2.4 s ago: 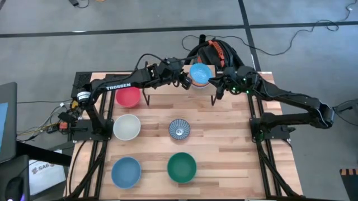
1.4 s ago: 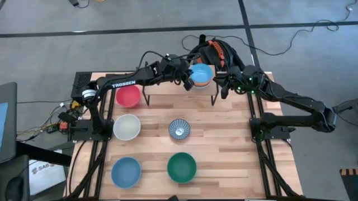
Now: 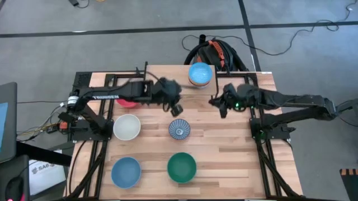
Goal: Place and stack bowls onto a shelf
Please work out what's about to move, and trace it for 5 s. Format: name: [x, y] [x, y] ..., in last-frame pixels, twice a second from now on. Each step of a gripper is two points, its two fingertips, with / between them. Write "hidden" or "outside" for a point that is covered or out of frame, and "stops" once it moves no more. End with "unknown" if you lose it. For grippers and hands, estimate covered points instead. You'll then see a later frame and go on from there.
blue and white striped bowl: [179, 129] [179, 129] [179, 129] [179, 129] [182, 131] [186, 135] [187, 106] [201, 68] [201, 70] stops
robot's left gripper: [180, 96]/[181, 97] [168, 119]/[171, 122] [162, 125]/[166, 131] [153, 134]/[156, 140] [151, 137]/[155, 141] [152, 134]/[156, 138] [161, 128]/[164, 132] [161, 124]/[165, 127] stops
robot's right gripper: [208, 103]/[209, 101] [199, 127]/[202, 124] [193, 134]/[198, 132] [188, 132]/[193, 130] [183, 132]/[188, 130] [191, 131]/[192, 130] [192, 100]/[193, 100] [207, 67]/[208, 67] [205, 70]/[207, 70] [202, 68]/[208, 67] [205, 60]/[211, 58]

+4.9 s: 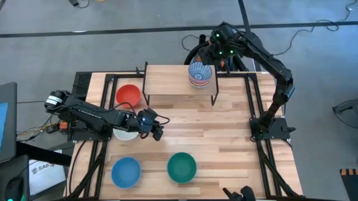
robot's left gripper: [160, 123]/[164, 126] [161, 121]/[165, 124] [161, 121]/[164, 125] [159, 130]/[162, 134] [157, 135]/[160, 140] [156, 141]/[159, 146] [156, 145]/[159, 150] [157, 144]/[160, 148] stops
robot's right gripper: [204, 60]/[210, 58] [201, 68]/[206, 65] [205, 89]/[211, 83] [204, 125]/[209, 119] [198, 150]/[203, 145] [193, 164]/[196, 160] [191, 163]/[196, 157] [194, 158]/[198, 153] [194, 154]/[197, 150] [192, 151]/[193, 150] [186, 151]/[189, 146]

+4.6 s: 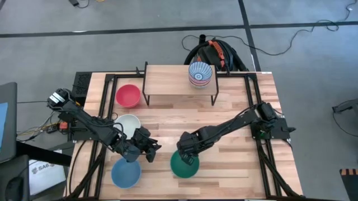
green bowl: [185, 164] [184, 164] [183, 165] [181, 157] [168, 113] [168, 89] [168, 71] [169, 74] stops
robot's left gripper: [159, 141]/[162, 146] [158, 144]/[161, 148] [158, 146]/[160, 152] [152, 139]/[156, 145] [148, 124]/[152, 129] [146, 109]/[151, 112] [146, 106]/[151, 107] [146, 106]/[152, 107] [146, 106]/[152, 107] [146, 106]/[152, 107] [146, 108]/[151, 110]
robot's right gripper: [191, 152]/[193, 149] [186, 151]/[188, 146] [187, 152]/[188, 150] [184, 143]/[184, 143] [170, 97]/[171, 97] [169, 57]/[169, 56] [169, 59]/[170, 59] [170, 63]/[170, 62] [169, 64]/[169, 61] [168, 63]/[168, 59] [163, 64]/[164, 61]

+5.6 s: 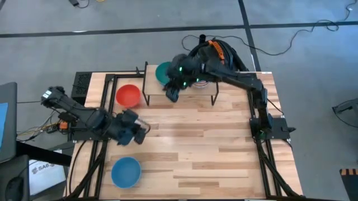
large blue bowl: [126, 173] [126, 173] [126, 173] [126, 173] [126, 173] [126, 173] [126, 173] [128, 171] [133, 168] [143, 159] [154, 143]
robot's left gripper: [142, 126]/[146, 129] [131, 143]/[134, 149] [125, 153]/[127, 160] [124, 160]/[126, 166] [124, 159]/[126, 166] [123, 157]/[125, 163] [123, 156]/[125, 162] [120, 157]/[123, 161] [127, 156]/[127, 156] [135, 153]/[136, 153] [136, 135]/[140, 139]
robot's right gripper: [163, 91]/[164, 88] [155, 135]/[157, 132] [144, 154]/[149, 149] [143, 156]/[148, 150] [137, 160]/[141, 155] [136, 160]/[140, 154] [137, 160]/[141, 154] [140, 166]/[144, 159] [140, 163]/[145, 157] [149, 156]/[152, 154] [160, 134]/[160, 134]

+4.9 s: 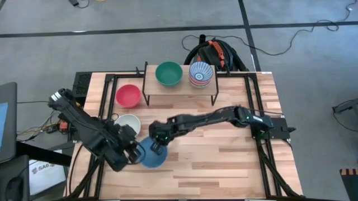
large blue bowl: [152, 152] [160, 106] [167, 68] [172, 66] [171, 66] [171, 69] [168, 71] stops
robot's left gripper: [137, 140]/[140, 144] [132, 119]/[137, 125] [133, 108]/[140, 111] [136, 103]/[142, 105] [140, 103]/[146, 106] [141, 103]/[147, 105] [143, 99]/[149, 101] [141, 97]/[148, 99] [138, 100]/[144, 103] [127, 117]/[133, 122] [120, 131]/[125, 136]
robot's right gripper: [158, 141]/[159, 140] [165, 96]/[166, 96] [172, 58]/[172, 58] [176, 55]/[176, 54] [174, 56]/[175, 56] [173, 58]/[174, 56] [170, 57]/[172, 52] [168, 62]/[170, 57] [159, 77]/[160, 71] [144, 109]/[144, 102] [140, 141]/[138, 134]

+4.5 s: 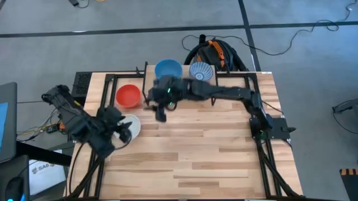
white bowl: [127, 127] [127, 127] [127, 127] [127, 126] [130, 124] [136, 123] [146, 123] [158, 125] [164, 131] [164, 139] [164, 144]
robot's left gripper: [127, 117]/[133, 122] [120, 131]/[125, 136] [115, 143]/[119, 149] [115, 142]/[120, 147] [117, 139]/[122, 144] [117, 139]/[123, 144] [118, 140]/[123, 145] [121, 139]/[126, 144] [124, 137]/[128, 143] [130, 135]/[134, 141] [135, 126]/[140, 131]
robot's right gripper: [144, 109]/[144, 102] [140, 141]/[138, 134] [137, 140]/[134, 132] [139, 132]/[135, 125] [143, 134]/[139, 128] [144, 135]/[142, 132] [151, 135]/[150, 134] [165, 136]/[165, 135] [170, 145]/[170, 144] [166, 157]/[166, 156] [165, 159]/[165, 157]

